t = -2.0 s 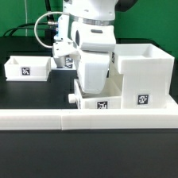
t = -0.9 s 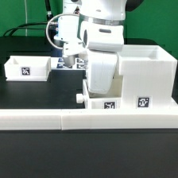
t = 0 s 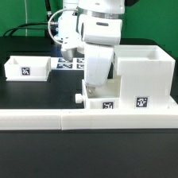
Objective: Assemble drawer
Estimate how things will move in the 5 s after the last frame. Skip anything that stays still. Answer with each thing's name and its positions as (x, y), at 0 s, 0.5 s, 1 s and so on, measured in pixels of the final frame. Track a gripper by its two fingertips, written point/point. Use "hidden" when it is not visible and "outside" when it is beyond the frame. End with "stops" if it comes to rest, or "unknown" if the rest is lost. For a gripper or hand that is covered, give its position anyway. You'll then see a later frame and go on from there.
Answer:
white drawer with knob: (105, 97) (103, 97) (103, 97) (103, 97) (105, 97) (109, 96) stops
gripper: (89, 92)/(89, 85) (80, 74)/(80, 62) (61, 72)/(60, 59) (59, 82)/(58, 68) (75, 87)/(76, 72) (85, 88)/(88, 72) (77, 88)/(79, 72) (72, 89)/(74, 73) (74, 94)/(74, 77) (76, 96)/(80, 78) (76, 96)/(82, 79)

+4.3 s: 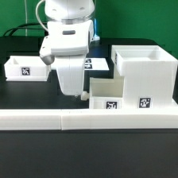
gripper: (76, 95)/(78, 78) (77, 96)/(83, 79) (77, 97)/(81, 80) (77, 96)/(83, 79) (77, 98)/(80, 80) (76, 99)/(82, 81) (73, 90)/(76, 75) (74, 89)/(77, 74) (79, 89)/(82, 73) (75, 93)/(78, 75) (84, 97)/(87, 78)

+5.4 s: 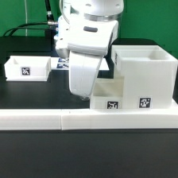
white drawer with knob: (110, 96) (110, 96) (112, 96) (118, 93) (116, 95) (115, 96) (116, 96) (117, 96) (118, 96) (118, 96) (119, 97)
white drawer housing: (145, 78) (145, 78) (145, 78) (147, 76) (144, 77) (143, 78) (143, 78) stops
gripper: (85, 96)/(90, 78) (84, 96)/(89, 78) (85, 98)/(88, 78) (93, 96)/(99, 77) (92, 95)/(99, 75) (81, 96)/(85, 77) (82, 94)/(85, 75) (83, 95)/(86, 76) (84, 94)/(91, 76) (85, 92)/(95, 76) (80, 97)/(83, 79)

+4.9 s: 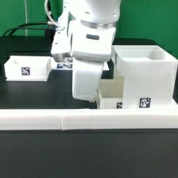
white drawer with knob: (118, 97) (123, 97) (127, 97) (130, 97) stops
gripper: (80, 97)/(81, 79) (81, 96)/(83, 77) (97, 95)/(96, 77) (82, 95)/(82, 75) (64, 86)/(65, 70) (60, 73)/(61, 60) (55, 68)/(57, 56) (47, 69)/(58, 60) (36, 61)/(57, 56) (36, 60)/(62, 57) (36, 60)/(61, 60)

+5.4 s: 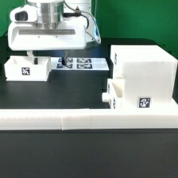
white drawer with knob: (28, 68) (28, 68) (32, 68) (33, 69) (38, 67) (46, 64) (51, 66) (58, 71) (66, 74) (78, 78) (81, 77)
gripper: (37, 65)/(60, 64) (37, 69)/(60, 69) (48, 69)/(53, 69) (50, 69)/(52, 69) (54, 67)/(56, 67) (65, 64)/(67, 63) (65, 65)/(67, 65) (64, 68)/(65, 67) (63, 69)/(64, 68) (61, 74)/(61, 73) (68, 73)/(68, 72)

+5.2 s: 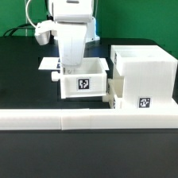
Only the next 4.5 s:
white drawer with knob: (82, 77) (85, 77) (90, 77) (94, 78) (96, 79) (98, 79) (102, 80) (105, 79) stops
gripper: (68, 73)/(68, 73) (72, 73)/(72, 72) (74, 73)/(74, 73) (79, 76)/(79, 75) (83, 76)/(83, 76) (84, 76)/(84, 76) (84, 76)/(84, 76) (88, 77)/(88, 76) (88, 78)/(86, 73) (88, 70)/(84, 59)

